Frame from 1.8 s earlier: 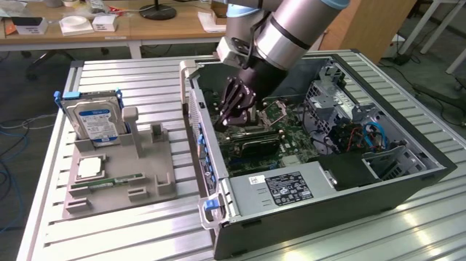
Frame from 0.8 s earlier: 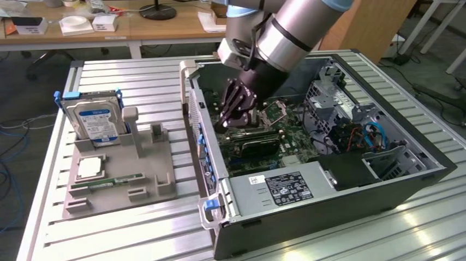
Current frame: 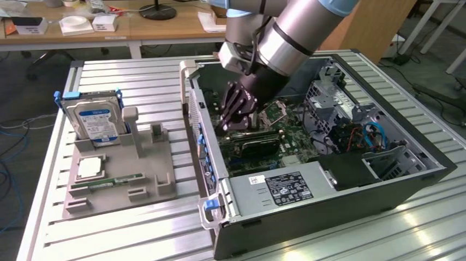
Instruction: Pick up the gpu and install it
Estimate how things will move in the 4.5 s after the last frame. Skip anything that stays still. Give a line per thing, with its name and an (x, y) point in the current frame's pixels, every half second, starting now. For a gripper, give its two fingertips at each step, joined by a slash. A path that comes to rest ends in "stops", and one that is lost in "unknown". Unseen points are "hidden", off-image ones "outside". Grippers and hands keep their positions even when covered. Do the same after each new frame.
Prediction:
gripper: (219, 135)/(219, 135) (219, 137)/(219, 137) (219, 137)/(219, 137) (218, 138)/(218, 138) (217, 140)/(217, 140) (219, 140)/(219, 141) (222, 140)/(222, 140) (225, 141)/(225, 141) stops

